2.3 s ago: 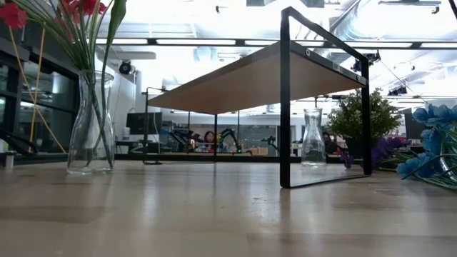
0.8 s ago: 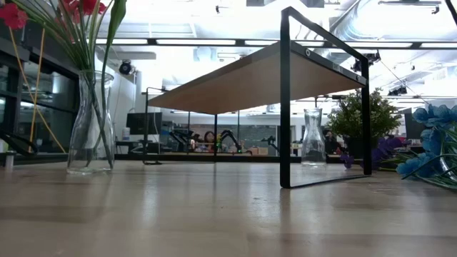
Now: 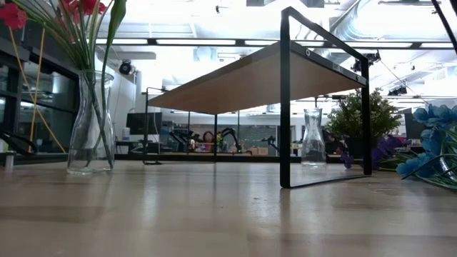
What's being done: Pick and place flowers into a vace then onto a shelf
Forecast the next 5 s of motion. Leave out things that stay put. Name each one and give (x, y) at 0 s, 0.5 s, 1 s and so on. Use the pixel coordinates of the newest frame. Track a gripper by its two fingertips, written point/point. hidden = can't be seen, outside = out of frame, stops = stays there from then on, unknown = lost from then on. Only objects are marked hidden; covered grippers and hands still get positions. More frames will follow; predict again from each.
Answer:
red flower bouquet with grassy leaves: hidden (145, 7) hidden hidden (129, 14) (130, 14) (124, 14) (111, 14) (107, 15) (113, 18) (106, 18)

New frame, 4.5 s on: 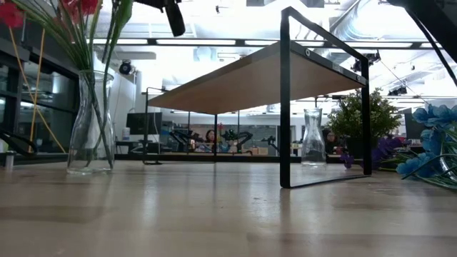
red flower bouquet with grassy leaves: (113, 18) (106, 18) (95, 20) (94, 20) (92, 23) (89, 29) (86, 35) (83, 38) (82, 38) (82, 41) (85, 44)
robot's right gripper: outside outside (101, 4)/(101, 4) (104, 15)/(105, 16) (97, 3)/(102, 14) outside/(104, 20) outside/(103, 13) outside/(104, 11) outside/(104, 8) outside/(105, 8) outside

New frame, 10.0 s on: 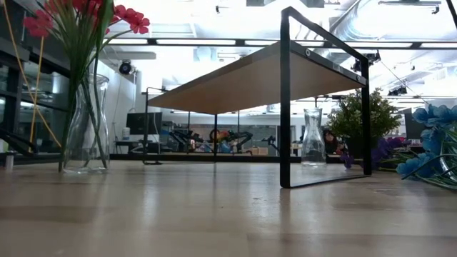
robot's left gripper: outside outside outside outside outside (30, 114)/(53, 115) (23, 116)/(47, 120) (30, 110)/(53, 112) (46, 108)/(70, 111) (47, 105)/(70, 108) (53, 103)/(75, 106)
robot's right gripper: outside outside outside outside (266, 1)/(263, 16) outside/(305, 14) (274, 20)/(269, 29) (256, 12)/(250, 21) (261, 12)/(254, 21) stops

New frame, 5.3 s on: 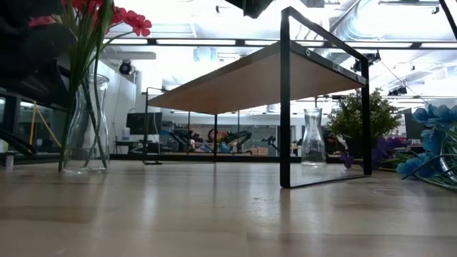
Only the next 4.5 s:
red flower bouquet with grassy leaves: (87, 51) (87, 51) (87, 51) (88, 51) (89, 52) (90, 51) (89, 47) (88, 42) (87, 37) (86, 34)
robot's left gripper: (52, 107)/(74, 110) (58, 103)/(79, 106) (67, 109)/(88, 112) (72, 110)/(91, 114) (76, 113)/(85, 115) (74, 116)/(80, 117) (75, 107)/(80, 108) (80, 87)/(85, 87) (87, 76)/(92, 76) (95, 59)/(100, 58)
robot's right gripper: (258, 10)/(251, 19) (250, 6)/(243, 15) stops

